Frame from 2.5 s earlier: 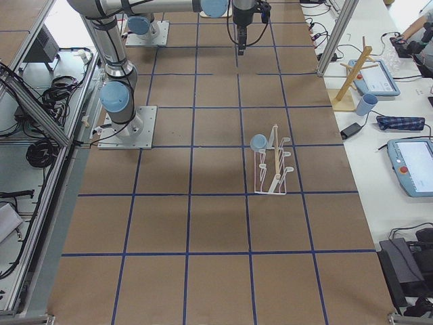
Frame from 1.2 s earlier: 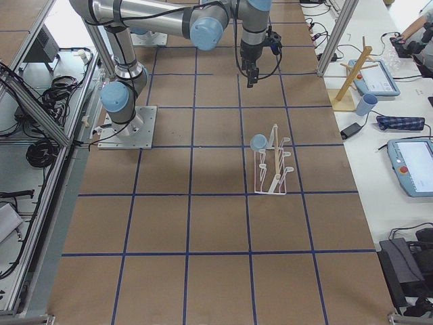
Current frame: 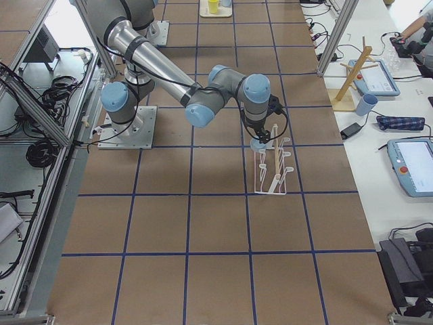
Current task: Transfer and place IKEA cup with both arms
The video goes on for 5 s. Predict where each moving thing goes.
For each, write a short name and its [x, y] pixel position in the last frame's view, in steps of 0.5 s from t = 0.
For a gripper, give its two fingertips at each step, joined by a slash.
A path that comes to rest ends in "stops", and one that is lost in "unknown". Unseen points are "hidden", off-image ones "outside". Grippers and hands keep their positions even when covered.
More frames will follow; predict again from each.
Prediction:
light blue cup: [258, 143] [258, 143] [258, 143] [258, 143] [258, 143] [258, 141] [257, 138] [254, 134] [247, 121] [242, 88] [241, 51]
robot's right gripper: [249, 127]/[262, 142] [252, 130]/[266, 145] [253, 133]/[266, 148] [254, 133]/[267, 148] [254, 134]/[266, 148] [255, 136]/[264, 147] [256, 134]/[266, 145] [252, 127]/[262, 138] [243, 115]/[254, 126] [239, 82]/[250, 93] [237, 43]/[249, 54]

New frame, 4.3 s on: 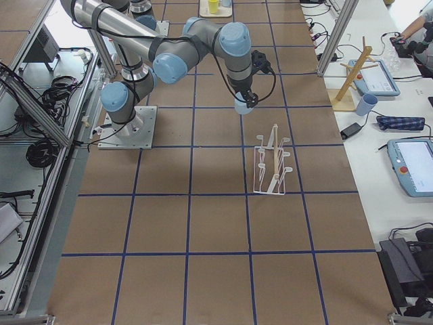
light blue cup: [243, 104] [241, 66] hidden hidden hidden hidden hidden hidden hidden hidden hidden
robot's right gripper: [240, 96]/[250, 107] [239, 58]/[250, 70] [233, 23]/[245, 33] outside/[237, 6] outside outside outside outside outside outside outside

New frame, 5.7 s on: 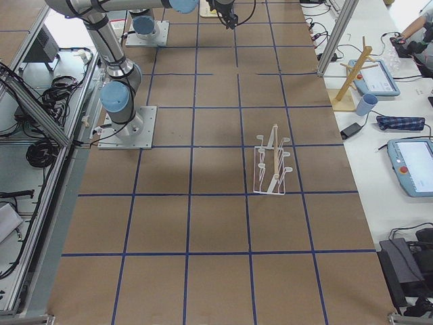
robot's left gripper: outside outside outside outside [229, 1]/[229, 1] [228, 7]/[228, 7] [228, 8]/[228, 8] [226, 7]/[226, 10] outside/[225, 3] outside outside
robot's right gripper: [213, 11]/[228, 27] [216, 39]/[224, 55] [233, 56]/[235, 69] [239, 53]/[240, 66] stops

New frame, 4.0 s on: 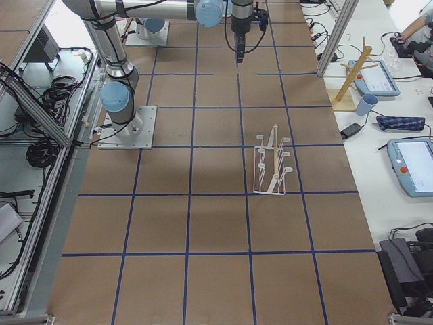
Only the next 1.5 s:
robot's left gripper: outside/[225, 3] outside outside outside

